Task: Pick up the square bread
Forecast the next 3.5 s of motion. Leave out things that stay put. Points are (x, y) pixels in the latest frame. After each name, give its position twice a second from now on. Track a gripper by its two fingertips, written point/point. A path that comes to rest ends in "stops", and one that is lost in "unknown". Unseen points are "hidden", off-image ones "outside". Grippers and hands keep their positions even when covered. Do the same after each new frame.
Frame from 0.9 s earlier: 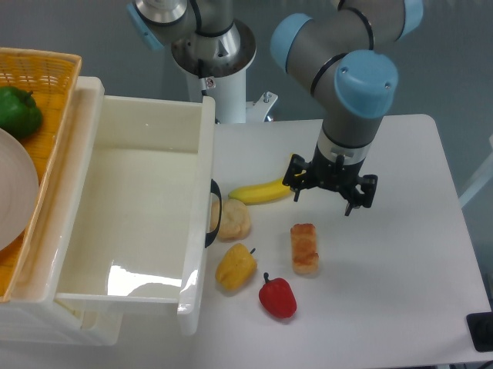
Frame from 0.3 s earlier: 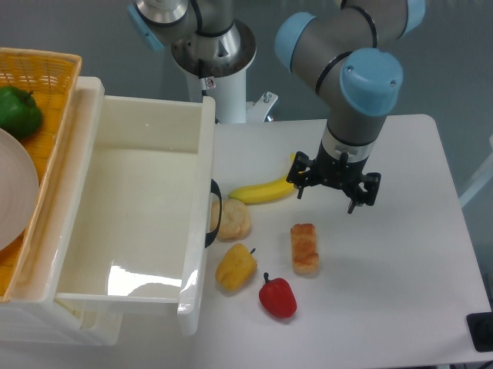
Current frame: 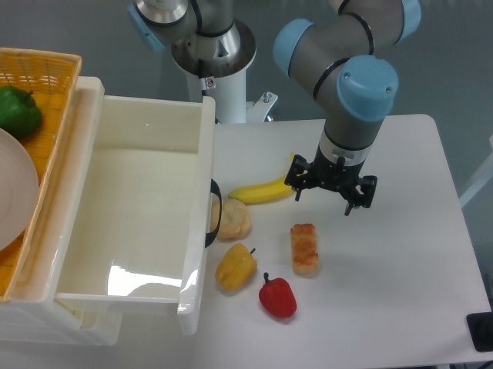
rectangular toasted bread: (304, 249) (304, 249) (304, 249) (304, 249) (304, 249) (305, 245) (306, 238) (308, 230)
gripper: (343, 211)/(299, 197) (339, 221)/(297, 207) (328, 229)/(289, 215) (327, 241)/(289, 228) (324, 251)/(286, 240) (307, 250)/(306, 249) (316, 251)/(316, 251) (315, 238)/(315, 238)

